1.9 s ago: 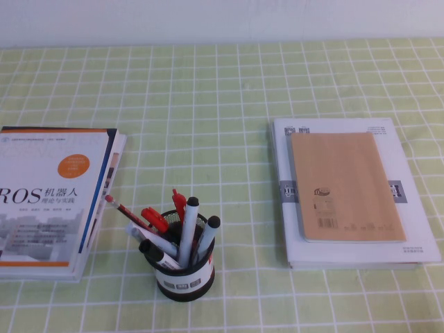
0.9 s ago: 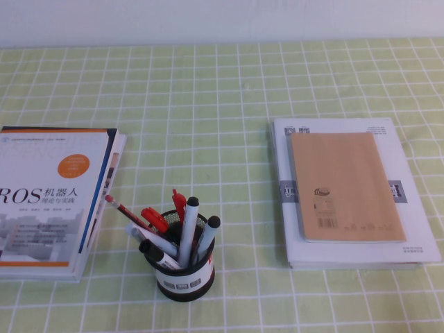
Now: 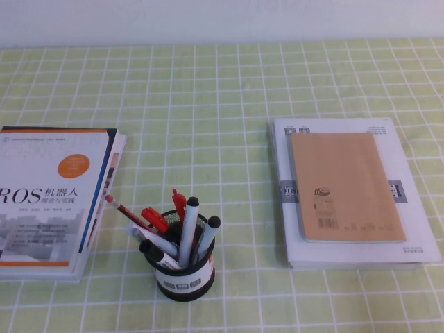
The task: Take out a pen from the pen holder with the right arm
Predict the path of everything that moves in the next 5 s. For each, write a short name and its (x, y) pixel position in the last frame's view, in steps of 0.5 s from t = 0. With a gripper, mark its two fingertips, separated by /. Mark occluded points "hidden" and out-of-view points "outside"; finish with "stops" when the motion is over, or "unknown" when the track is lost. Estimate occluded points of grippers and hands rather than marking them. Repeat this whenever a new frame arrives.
white marker with black cap: (201, 250) (201, 250) (201, 250) (201, 250) (201, 250) (201, 250) (202, 248) (202, 248) (202, 244) (203, 228) (219, 205)
black robot gripper: outside outside (371, 207)/(379, 196) (263, 224)/(287, 208) (226, 246)/(258, 224) (204, 235)/(238, 214) (194, 223)/(228, 204) (192, 219)/(221, 203) (193, 216)/(210, 207) (195, 196)/(210, 188) (209, 169)/(225, 160)

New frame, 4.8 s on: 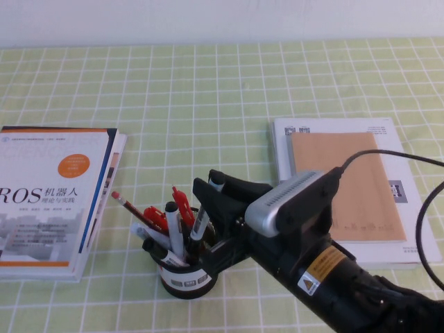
white marker with black cap: (204, 216) (242, 187) (260, 159) (250, 161) (249, 169) (251, 180) (240, 188) (250, 187) (245, 187) stops
black robot gripper: (196, 181)/(212, 173) (229, 151)/(246, 141) (241, 117)/(257, 108) (233, 123)/(249, 120) (237, 137)/(252, 135) (238, 151)/(253, 149) (238, 152)/(262, 153) (285, 154)/(304, 152) (378, 236)/(382, 228) (423, 280)/(426, 269) outside

